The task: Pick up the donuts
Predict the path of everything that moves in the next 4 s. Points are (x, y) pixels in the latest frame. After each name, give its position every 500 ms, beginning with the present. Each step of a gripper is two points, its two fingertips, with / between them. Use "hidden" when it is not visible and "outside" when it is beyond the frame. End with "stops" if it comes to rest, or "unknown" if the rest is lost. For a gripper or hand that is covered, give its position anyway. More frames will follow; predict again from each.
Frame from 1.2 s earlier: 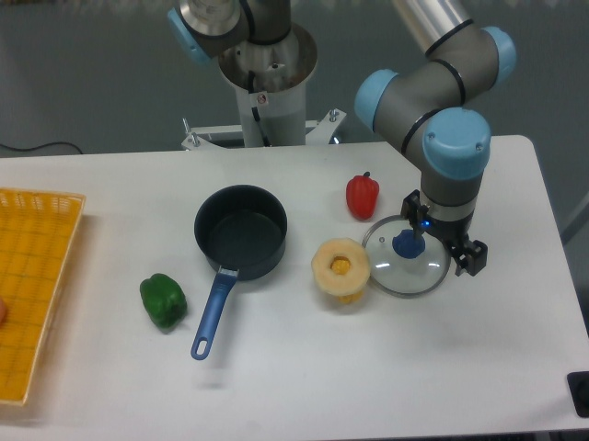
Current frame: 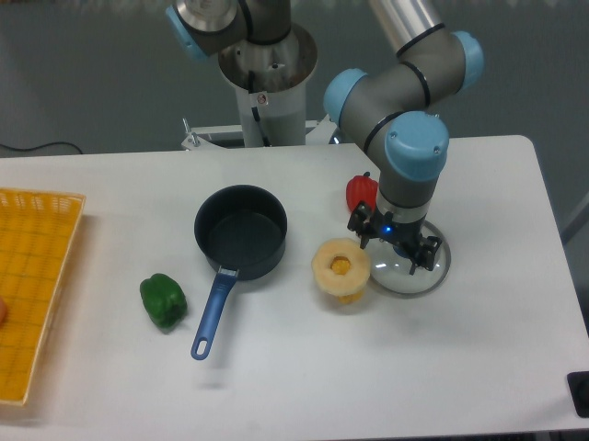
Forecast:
gripper: (410, 269)/(364, 245) (403, 278)/(355, 260) (395, 283)/(347, 268) (387, 285)/(340, 270) (383, 286)/(337, 270) (386, 286)/(341, 269) (383, 284)/(339, 266) (370, 280)/(354, 273) (366, 271)/(357, 268)

